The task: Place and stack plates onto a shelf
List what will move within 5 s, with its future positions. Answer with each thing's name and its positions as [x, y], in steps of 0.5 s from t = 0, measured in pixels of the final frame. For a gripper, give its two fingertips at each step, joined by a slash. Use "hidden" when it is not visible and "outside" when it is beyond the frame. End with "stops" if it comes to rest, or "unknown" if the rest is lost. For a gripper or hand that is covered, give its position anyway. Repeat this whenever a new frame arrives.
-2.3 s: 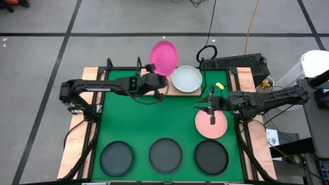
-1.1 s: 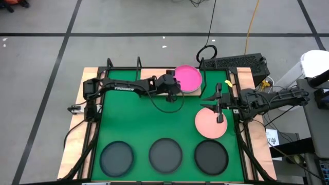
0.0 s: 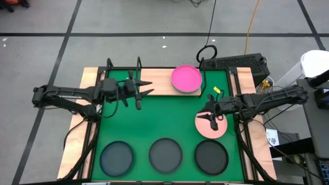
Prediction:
black plate: [211, 157] [211, 157] [211, 157] [209, 158] [206, 160] [191, 140] [174, 115] [160, 86] [155, 75] stops
robot's left gripper: [153, 83]/[154, 89] [145, 87]/[147, 93] [144, 90]/[146, 95] [144, 90]/[146, 95] [144, 90]/[146, 95] [145, 91]/[146, 96] [144, 87]/[145, 93] [134, 73]/[136, 78] stops
robot's right gripper: [197, 116]/[197, 113] [198, 130]/[198, 127] [201, 142]/[201, 140] [201, 145]/[200, 142] [200, 144]/[199, 144] [196, 141]/[196, 141] [178, 105]/[178, 105] [169, 66]/[169, 66] [165, 64]/[165, 64] stops

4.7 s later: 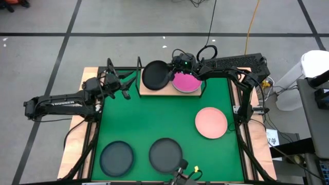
robot's left gripper: [134, 72]/[136, 76] [134, 72]/[137, 77] [134, 72]/[137, 77] [134, 72]/[137, 77] [134, 73]/[137, 78] [134, 73]/[137, 78] [134, 73]/[137, 78] [137, 79]/[140, 84] [156, 99]/[157, 105] [178, 111]/[177, 117] [156, 131]/[154, 136]
robot's right gripper: [165, 65]/[165, 65] [165, 66]/[166, 66] [165, 66]/[165, 64] [161, 73]/[161, 71] [159, 82]/[159, 80] [161, 87]/[161, 85] [162, 86]/[162, 85] [168, 76]/[168, 74] [191, 89]/[192, 87] [203, 92]/[203, 90] [201, 94]/[201, 92]

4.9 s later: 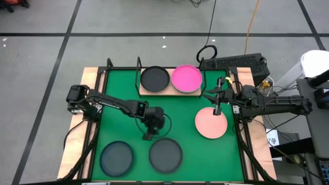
dark blue plate: [117, 159] [117, 159] [117, 159] [117, 159] [117, 159] [117, 159] [126, 142] [142, 113] [152, 92] [153, 84] [154, 76]
robot's left gripper: [161, 130]/[159, 135] [142, 136]/[141, 140] [126, 137]/[125, 142] [125, 139]/[124, 143] [127, 140]/[126, 144] [128, 141]/[127, 145] [125, 141]/[125, 144] [137, 121]/[137, 121] [150, 67]/[150, 67] [150, 62]/[150, 62] [147, 61]/[147, 62]

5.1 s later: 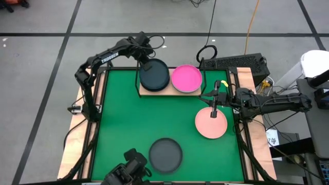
light pink plate: [211, 123] [211, 123] [211, 123] [211, 123] [211, 123] [204, 116] [187, 99] [170, 82] [160, 72] [157, 75] [155, 77]
robot's left gripper: [147, 61]/[148, 62] [148, 57]/[150, 61] [145, 52]/[147, 57] [142, 71]/[143, 76] [143, 73]/[144, 78] [144, 77]/[145, 82] [144, 77]/[145, 82] [139, 69]/[140, 74] stops
robot's right gripper: [198, 97]/[199, 95] [198, 95]/[199, 93] [194, 104]/[194, 100] [196, 123]/[196, 120] [198, 133]/[198, 129] [198, 132]/[199, 130] [192, 130]/[192, 130] [170, 95]/[170, 95] [158, 85]/[158, 85] [155, 88]/[155, 87] [156, 90]/[156, 87]

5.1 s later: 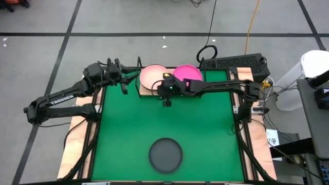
dark gray plate: [166, 155] [166, 155] [166, 155] [166, 155] [166, 154] [161, 126] [159, 104] [157, 81] [156, 73] [155, 74] [155, 76]
robot's left gripper: [138, 69]/[139, 74] [147, 106]/[147, 111] [156, 128]/[156, 132] [155, 141]/[155, 145] [156, 143]/[156, 146] [158, 113]/[158, 113] [148, 59]/[149, 59] [148, 63]/[149, 63] [145, 63]/[146, 65] [144, 62]/[147, 66] [137, 55]/[138, 58]
robot's right gripper: [157, 91]/[157, 87] [179, 103]/[180, 98] [190, 105]/[191, 100] [190, 106]/[191, 100] [190, 106]/[190, 101] [190, 106]/[191, 101] [191, 106]/[191, 101] [191, 106]/[191, 101] [191, 106]/[191, 101] [191, 106]/[191, 101] [196, 97]/[197, 92]

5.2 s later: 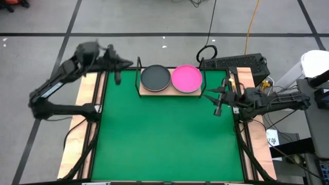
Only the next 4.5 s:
robot's left gripper: [133, 61]/[133, 62] [127, 80]/[127, 80] [129, 93]/[129, 93] [132, 101]/[132, 101] stops
robot's right gripper: [203, 94]/[204, 90] [218, 92]/[218, 92] [209, 99]/[209, 99] [206, 101]/[206, 101] stops

